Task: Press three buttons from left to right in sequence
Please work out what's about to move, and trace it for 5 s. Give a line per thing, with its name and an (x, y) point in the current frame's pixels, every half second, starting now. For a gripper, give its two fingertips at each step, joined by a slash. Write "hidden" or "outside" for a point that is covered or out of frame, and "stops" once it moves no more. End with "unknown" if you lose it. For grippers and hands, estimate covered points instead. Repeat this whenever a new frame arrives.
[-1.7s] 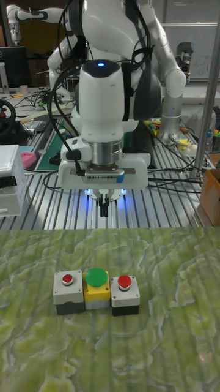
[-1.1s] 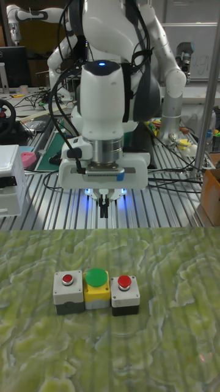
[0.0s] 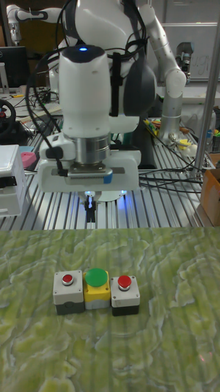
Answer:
robot gripper: (89, 221)/(93, 221) (85, 224)/(89, 224) (81, 226)/(85, 226) (80, 226)/(85, 226) (80, 227)/(85, 227) (80, 226)/(85, 226) (77, 227)/(85, 227) (70, 230)/(84, 230) (63, 233)/(84, 234) (56, 235)/(83, 237) (49, 238)/(83, 240)

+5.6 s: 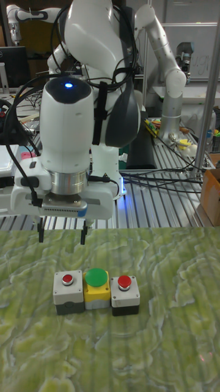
robot gripper: (41, 241)/(82, 244) (38, 253)/(79, 254) (35, 267)/(75, 267) (33, 278)/(71, 277) (32, 279)/(71, 278) (32, 279)/(70, 278) (32, 279)/(70, 278) (32, 278)/(70, 278) (31, 277)/(69, 279) (30, 276)/(69, 279) (26, 276)/(65, 279)

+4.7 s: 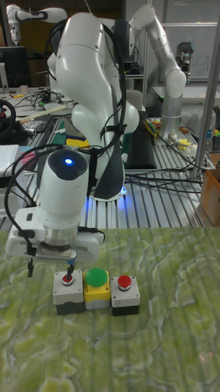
robot gripper: (30, 276)/(68, 279) (24, 277)/(62, 279) (27, 278)/(65, 280) (29, 278)/(67, 281) (29, 278)/(67, 281) (34, 274)/(67, 276) (41, 268)/(67, 270) (48, 263)/(67, 265) (54, 257)/(68, 259) (61, 252)/(68, 253) (72, 255)/(76, 256)

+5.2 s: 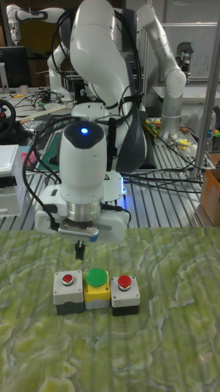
robot gripper: (77, 258)/(81, 259) (89, 267)/(93, 268) (90, 272)/(94, 273) (90, 277)/(94, 278) (90, 278)/(94, 279) (90, 276)/(94, 277) (91, 265)/(95, 266) (90, 254)/(94, 255) (90, 248)/(94, 249) (91, 248)/(95, 249) (92, 247)/(96, 248)

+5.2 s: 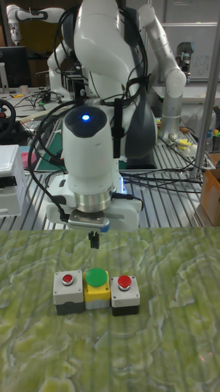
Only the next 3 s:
robot gripper: (92, 247)/(97, 248) (106, 255)/(110, 256) (115, 265)/(119, 266) (121, 277)/(125, 278) (122, 278)/(126, 279) (122, 276)/(125, 277) (121, 274)/(125, 275)

